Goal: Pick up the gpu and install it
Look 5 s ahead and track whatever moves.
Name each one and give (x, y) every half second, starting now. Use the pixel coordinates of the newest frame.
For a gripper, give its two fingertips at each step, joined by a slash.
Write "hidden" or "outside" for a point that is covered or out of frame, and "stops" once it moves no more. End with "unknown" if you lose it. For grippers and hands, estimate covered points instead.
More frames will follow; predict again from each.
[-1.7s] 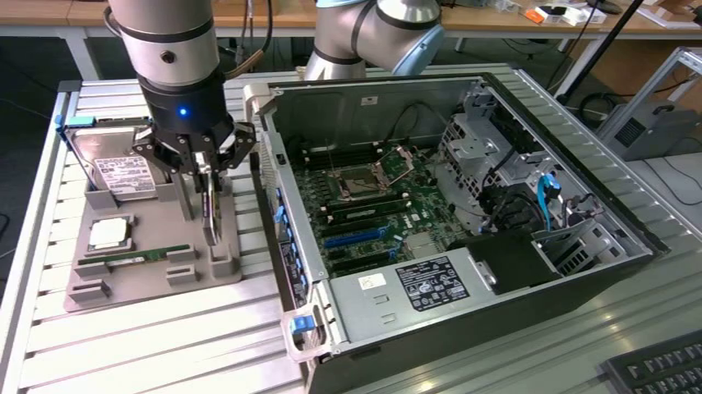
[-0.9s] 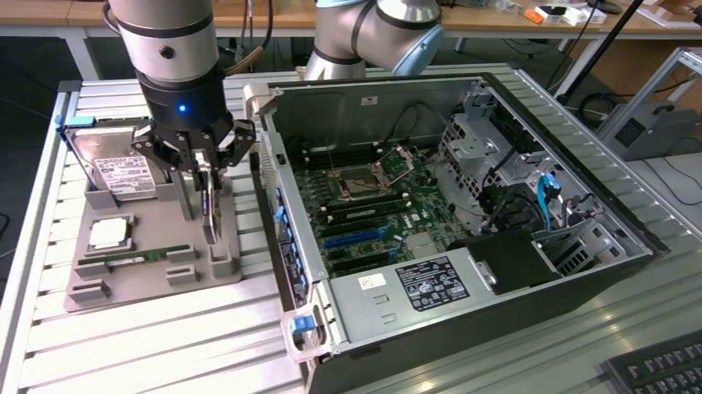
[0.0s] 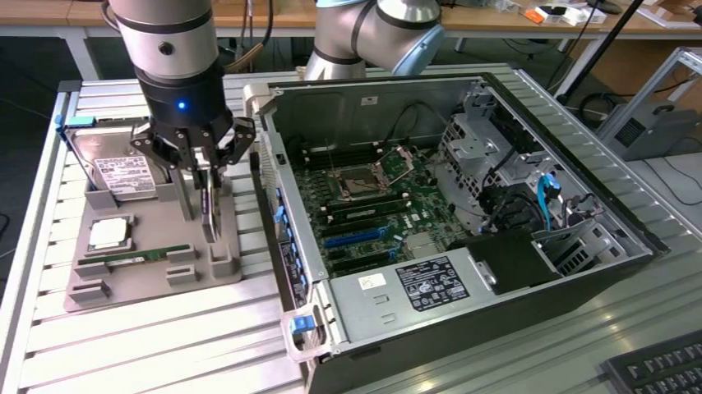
graphics card: (209, 192) (209, 190) (208, 189) (208, 188) (207, 187) (207, 185) (206, 184) (206, 183) stops
gripper: (215, 182)/(201, 183) (215, 181)/(201, 182) (214, 179)/(201, 181) (214, 178)/(200, 180) (214, 176)/(200, 178) (213, 175)/(199, 176) (213, 174)/(199, 175) (213, 172)/(199, 174) stops

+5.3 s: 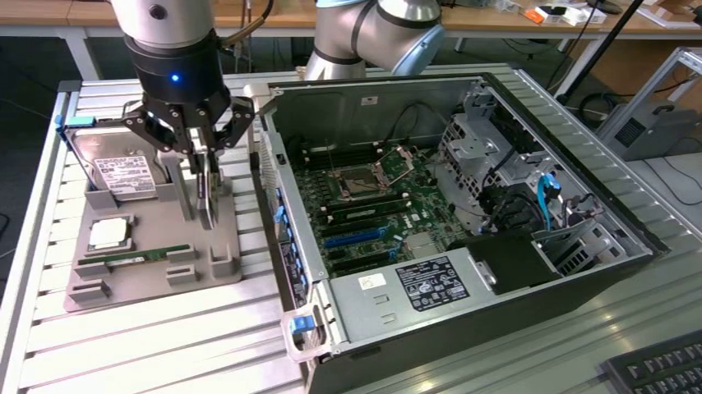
graphics card: (205, 177) (204, 175) (204, 174) (203, 172) (203, 170) (203, 168) (203, 167) (202, 166) stops
gripper: (212, 167)/(198, 168) (212, 165)/(197, 166) (211, 163)/(197, 165) (211, 162)/(196, 163) (211, 160)/(196, 161) (210, 158)/(196, 159) (210, 156)/(195, 157) (210, 155)/(195, 156) (209, 153)/(194, 154) stops

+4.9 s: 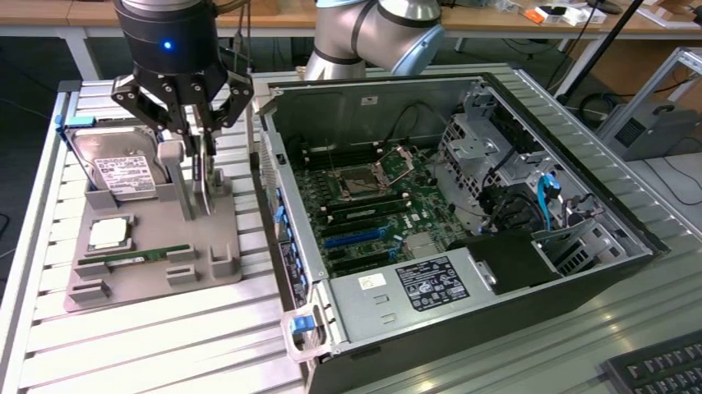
graphics card: (201, 161) (201, 159) (200, 157) (200, 155) (199, 152) (199, 151) (199, 149) (199, 147) stops
gripper: (209, 149)/(194, 151) (208, 147)/(193, 148) (208, 145)/(193, 146) (208, 143)/(192, 144) (207, 141)/(192, 142) (207, 140)/(191, 140) (206, 137)/(191, 138) (206, 135)/(190, 136) (206, 134)/(190, 135) stops

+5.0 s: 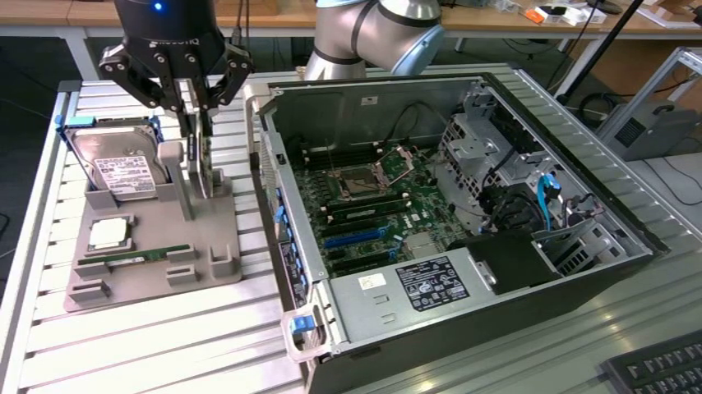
graphics card: (197, 142) (197, 140) (196, 138) (196, 135) (195, 133) (195, 131) (194, 129) (194, 126) (193, 122) (192, 118) (192, 114)
gripper: (205, 130)/(189, 131) (205, 128)/(189, 128) (204, 126)/(188, 126) (204, 123)/(188, 124) (204, 122)/(187, 122) (203, 120)/(187, 121) (203, 118)/(186, 118) (203, 116)/(186, 116) (202, 114)/(185, 114) (202, 111)/(185, 111) (201, 106)/(184, 107)

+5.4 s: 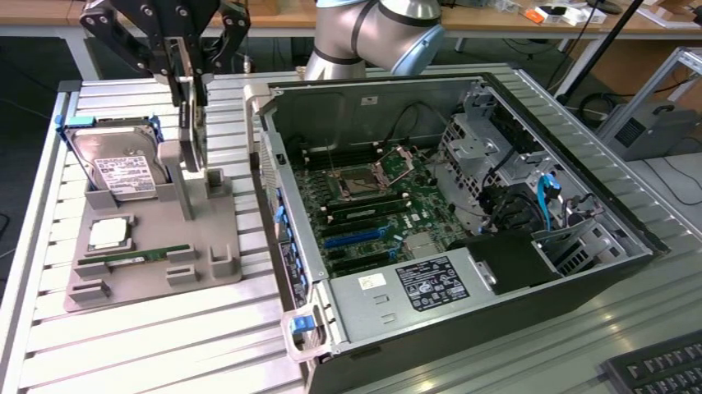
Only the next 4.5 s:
graphics card: (191, 111) (190, 105) (190, 100) (189, 97) (189, 95) (189, 92) (188, 90) stops
gripper: (200, 100)/(182, 101) (198, 92)/(181, 93) (198, 88)/(180, 88) (197, 86)/(179, 87) (197, 84)/(179, 85) (196, 81)/(178, 82) (196, 79)/(178, 80) (196, 78)/(177, 78) stops

